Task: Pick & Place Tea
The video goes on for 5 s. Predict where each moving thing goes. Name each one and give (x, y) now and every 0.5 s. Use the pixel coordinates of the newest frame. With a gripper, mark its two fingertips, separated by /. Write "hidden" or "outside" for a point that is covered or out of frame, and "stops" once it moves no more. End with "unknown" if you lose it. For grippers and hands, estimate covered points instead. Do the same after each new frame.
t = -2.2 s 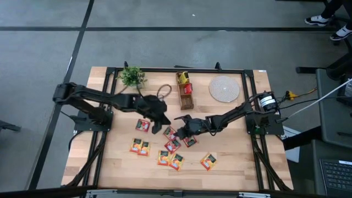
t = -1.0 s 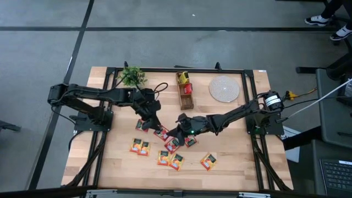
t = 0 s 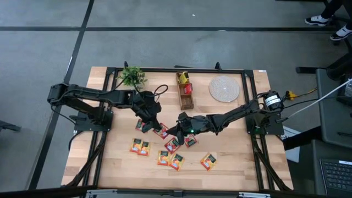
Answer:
red tea packet: (162, 131) (162, 124) (169, 108) (175, 94) (179, 88) (179, 85) (181, 88) stops
robot's left gripper: (161, 129)/(161, 129) (163, 122)/(163, 122) (170, 101)/(170, 101) (175, 93)/(175, 93) (180, 85)/(180, 85) (177, 85)/(177, 85) (178, 88)/(178, 88) (180, 87)/(181, 87) (180, 87)/(182, 87) (180, 84)/(181, 83) (173, 87)/(173, 87)
robot's right gripper: (166, 131)/(166, 131) (167, 128)/(168, 126) (181, 122)/(181, 119) (188, 114)/(189, 110) (188, 114)/(189, 110) (189, 110)/(189, 107) stops

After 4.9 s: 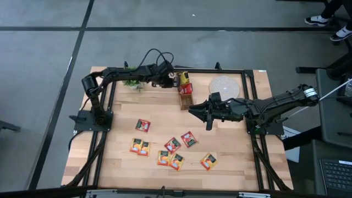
robot's left gripper: (173, 86)/(173, 86) (176, 91)/(176, 91) (185, 85)/(185, 85) (177, 85)/(177, 85) (175, 91)/(175, 91) (182, 87)/(182, 87) (188, 87)/(188, 87) (188, 84)/(188, 84) (177, 95)/(178, 97) (174, 110)/(175, 114) (173, 120)/(174, 124)
robot's right gripper: (188, 111)/(189, 107) (188, 110)/(189, 107) (188, 110)/(189, 107) (188, 110)/(189, 107) (189, 110)/(190, 107) (189, 110)/(190, 107) (189, 110)/(190, 107) (189, 113)/(190, 110) (189, 120)/(190, 117) (188, 143)/(189, 141) (192, 147)/(192, 147)

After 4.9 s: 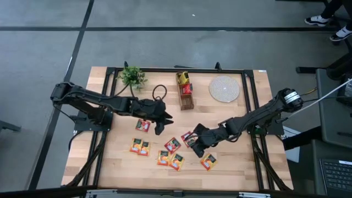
robot's left gripper: (172, 118)/(173, 122) (173, 123)/(175, 127) (174, 124)/(175, 128) (173, 124)/(175, 128) (174, 121)/(175, 125) (174, 130)/(177, 134) (176, 132)/(180, 138) (179, 133)/(177, 143) (181, 130)/(177, 140) (182, 131)/(179, 139) (182, 136)/(180, 140)
robot's right gripper: (191, 147)/(191, 147) (196, 146)/(196, 146) (197, 141)/(197, 141) (197, 141)/(197, 141) (196, 142)/(196, 142) stops

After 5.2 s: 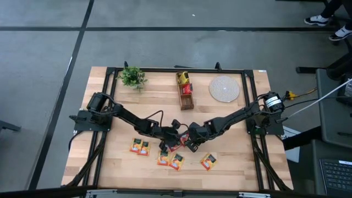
red tea packet: (186, 139) (185, 137) (186, 136) (187, 124) (187, 116) (187, 116) (187, 116) (187, 114) (187, 103) (186, 90) (188, 87)
robot's left gripper: (181, 137)/(180, 139) (181, 137)/(181, 137) (181, 135)/(181, 135) (183, 122)/(183, 122) (181, 115)/(181, 115) (181, 115)/(181, 115) (182, 115)/(182, 115) (180, 115)/(180, 116) (173, 109)/(173, 115) (168, 99)/(168, 107) (167, 99)/(166, 107)
robot's right gripper: (193, 141)/(193, 141) (192, 141)/(192, 141) (190, 137)/(190, 136) (192, 127)/(192, 126) (190, 125)/(192, 120) (192, 116)/(194, 110) (191, 119)/(193, 113) (192, 116)/(192, 116) (192, 104)/(192, 104) (189, 91)/(189, 91) (192, 88)/(192, 88)

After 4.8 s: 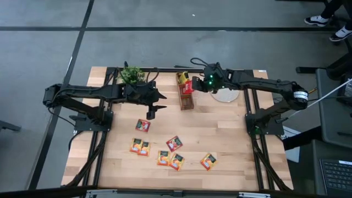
robot's left gripper: (167, 99)/(166, 107) (166, 99)/(166, 107) (166, 99)/(166, 107) (166, 99)/(166, 107) (166, 99)/(166, 107) (166, 99)/(166, 107) (159, 102)/(159, 109) (146, 109)/(147, 115) (152, 114)/(153, 121) (165, 133)/(165, 138) (168, 145)/(168, 145)
robot's right gripper: (193, 88)/(193, 88) (187, 88)/(187, 88) (189, 89)/(189, 89) (189, 88)/(189, 88) (189, 87)/(190, 87) (187, 87)/(191, 87) (183, 99)/(186, 97) (177, 117)/(179, 114) (182, 136)/(184, 132) (189, 147)/(191, 142) (188, 148)/(190, 144)

